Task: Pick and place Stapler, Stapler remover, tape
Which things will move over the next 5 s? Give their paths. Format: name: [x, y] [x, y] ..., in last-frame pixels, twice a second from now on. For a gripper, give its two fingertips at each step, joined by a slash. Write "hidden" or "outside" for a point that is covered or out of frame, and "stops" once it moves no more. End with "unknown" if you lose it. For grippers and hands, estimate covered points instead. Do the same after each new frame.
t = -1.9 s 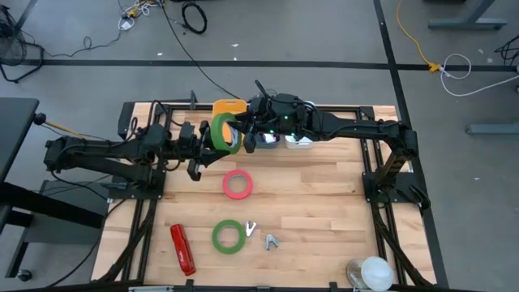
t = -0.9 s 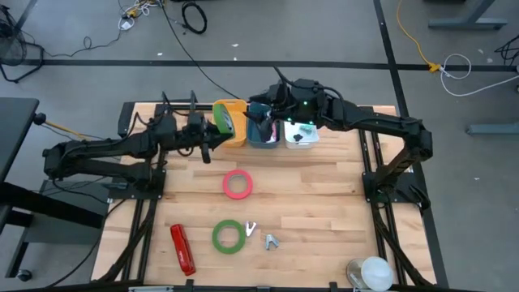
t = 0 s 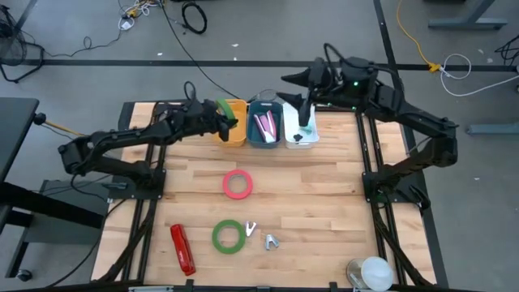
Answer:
green tape roll: [225, 114] [225, 113] [225, 113] [225, 113] [225, 116] [230, 123] stops
robot's left gripper: [235, 118]/[238, 120] [234, 117]/[237, 119] [233, 117]/[236, 119] [232, 118]/[235, 120] [232, 121]/[236, 124] [231, 120]/[238, 126] [231, 120]/[238, 125] [231, 120]/[237, 128] [233, 119]/[238, 128] [235, 125]/[240, 133] [235, 127]/[239, 136]
robot's right gripper: [277, 93]/[282, 79] [285, 72]/[292, 63] [286, 66]/[291, 61] [287, 66]/[290, 62] [287, 66]/[290, 62] [287, 66]/[290, 62] [287, 66]/[290, 62] [287, 66]/[290, 62] [287, 66]/[290, 62] [286, 70]/[290, 66] [287, 71]/[290, 67]

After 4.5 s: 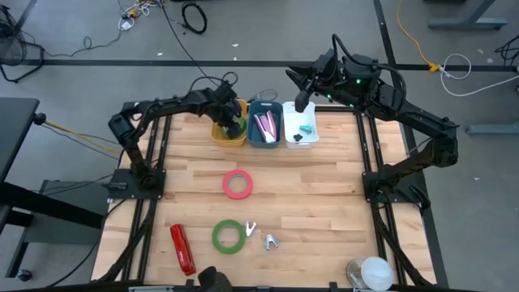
robot's left gripper: [235, 125]/[240, 133] [235, 127]/[239, 136] [236, 131]/[240, 138] [237, 132]/[239, 136] [236, 133]/[238, 136] [237, 123]/[239, 127] stops

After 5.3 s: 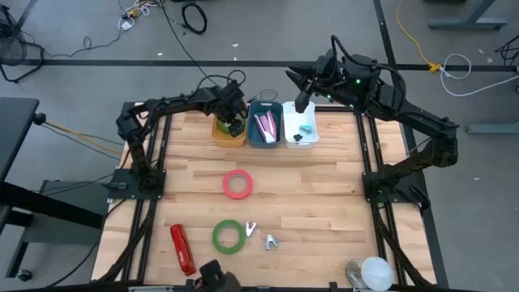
robot's left gripper: [234, 118]/[239, 127] [240, 122]/[244, 129] [243, 148]/[244, 156] [241, 160]/[243, 169] [230, 165]/[234, 178] [230, 164]/[236, 176] [231, 164]/[236, 177] [230, 167]/[235, 179] [230, 171]/[234, 179] stops
robot's right gripper: [286, 71]/[290, 67] [287, 83]/[289, 79] [287, 88]/[290, 84] [284, 95]/[286, 90] stops

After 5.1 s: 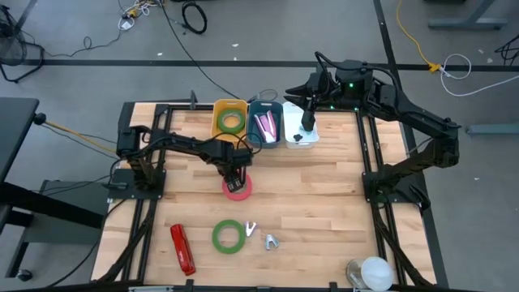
pink tape roll: [237, 186] [242, 181] [243, 152] [238, 131] [232, 120] [232, 118] [232, 118] [230, 118] [230, 124] stops
robot's left gripper: [232, 174]/[233, 178] [236, 168]/[238, 172] [239, 137]/[241, 141] [229, 116]/[231, 120] [224, 108]/[226, 111] [223, 106]/[225, 109] [223, 106]/[226, 109] [222, 108]/[225, 112] [220, 104]/[226, 112] [224, 103]/[231, 112] [232, 117]/[237, 127]

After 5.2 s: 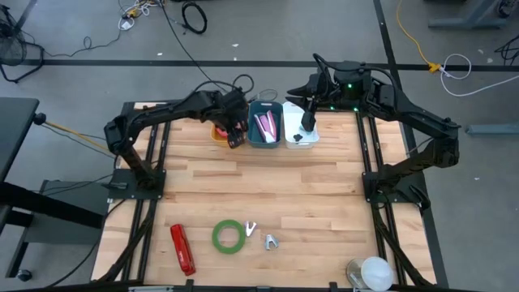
robot's left gripper: [236, 125]/[240, 135] [237, 143]/[239, 154] [237, 170]/[236, 182] [234, 188]/[231, 201] [233, 194]/[229, 206] [232, 199]/[231, 212] [231, 212]/[231, 224] [229, 216]/[229, 228] [225, 214]/[228, 228] [222, 218]/[226, 232] [222, 221]/[224, 230]
robot's right gripper: [286, 98]/[288, 93] [287, 101]/[288, 96] [288, 102]/[289, 98] [287, 134]/[287, 128] [294, 165]/[293, 160] [296, 175]/[295, 169] [297, 176]/[296, 170] [323, 174]/[321, 168] [329, 173]/[328, 166] stops

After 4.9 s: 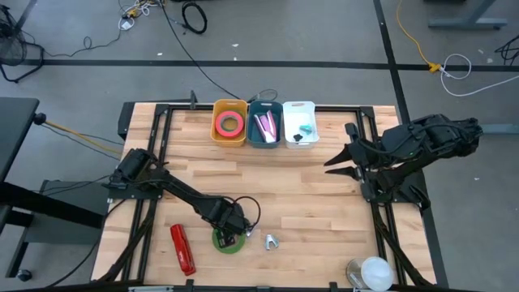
green tape roll: [229, 237] [227, 238] [231, 230] [235, 196] [233, 159] [231, 123] [231, 114] stops
robot's left gripper: [222, 221]/[225, 231] [222, 224]/[224, 229] [228, 216]/[229, 221] [232, 180]/[233, 185] [231, 139]/[233, 143] [221, 110]/[225, 114] [221, 105]/[224, 108] [225, 101]/[228, 104] [225, 105]/[228, 108] stops
robot's right gripper: [326, 172]/[324, 166] [326, 171]/[324, 165] [326, 171]/[325, 165] [326, 171]/[325, 165] [325, 167]/[324, 161] [323, 152]/[324, 146] [323, 141]/[324, 135] [319, 140]/[321, 135] [314, 143]/[316, 138] stops

